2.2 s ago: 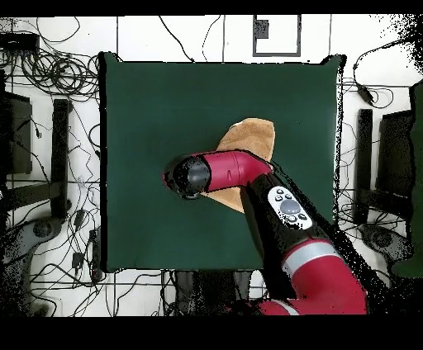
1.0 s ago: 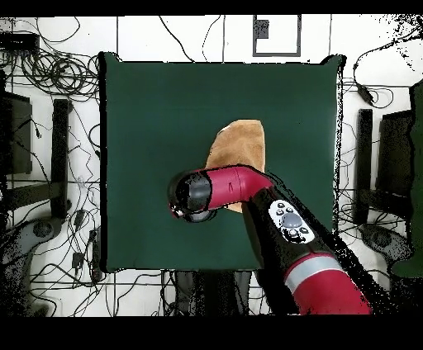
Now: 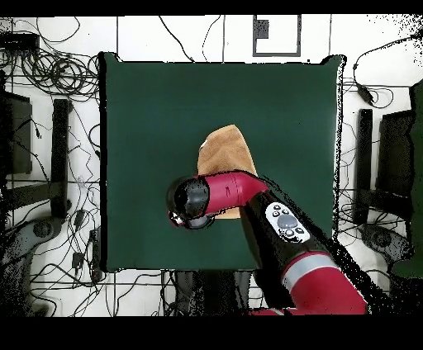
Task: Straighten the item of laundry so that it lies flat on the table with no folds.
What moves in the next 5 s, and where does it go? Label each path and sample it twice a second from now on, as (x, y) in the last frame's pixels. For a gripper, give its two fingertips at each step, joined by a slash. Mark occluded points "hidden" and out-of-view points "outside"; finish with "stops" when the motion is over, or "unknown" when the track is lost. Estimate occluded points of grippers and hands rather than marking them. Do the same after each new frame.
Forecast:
gripper: (189, 215)/(190, 215) (180, 198)/(192, 193) (182, 200)/(194, 195) (187, 192)/(200, 188) (196, 154)/(209, 150) (205, 151)/(218, 147) (215, 161)/(227, 158) (210, 161)/(223, 159) (205, 157)/(218, 156) (195, 153)/(208, 152) (189, 162)/(201, 160)

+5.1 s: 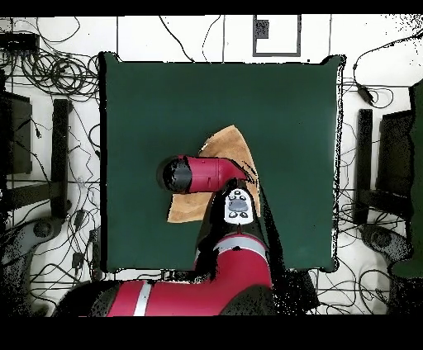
tan towel: (219, 181) (219, 181) (219, 181) (219, 181) (219, 181) (219, 181) (220, 182) (235, 182) (244, 182) (231, 177) (217, 166)
gripper: (190, 164)/(202, 162) (193, 165)/(204, 164) (197, 168)/(209, 166) (197, 167)/(209, 166) (204, 166)/(204, 165) (204, 166)/(204, 166) (203, 166)/(203, 166) (228, 159)/(229, 159) (245, 158)/(246, 158) (231, 156)/(231, 156) (212, 151)/(212, 151)

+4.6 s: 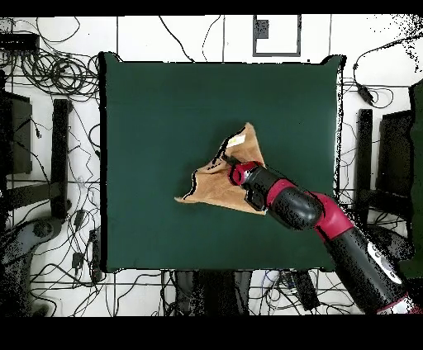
tan towel: (229, 176) (217, 166) (211, 164) (200, 156) (196, 153) (196, 152) (196, 152) (197, 152) (198, 152) (199, 152) (202, 154)
gripper: (226, 154)/(226, 154) (210, 151)/(210, 151) (200, 150)/(200, 150) (175, 139)/(177, 137) (175, 140)/(187, 133) (188, 138)/(200, 132) (199, 155)/(210, 149) (211, 173)/(222, 168) (213, 173)/(224, 167) (217, 174)/(227, 167) (240, 183)/(250, 178)

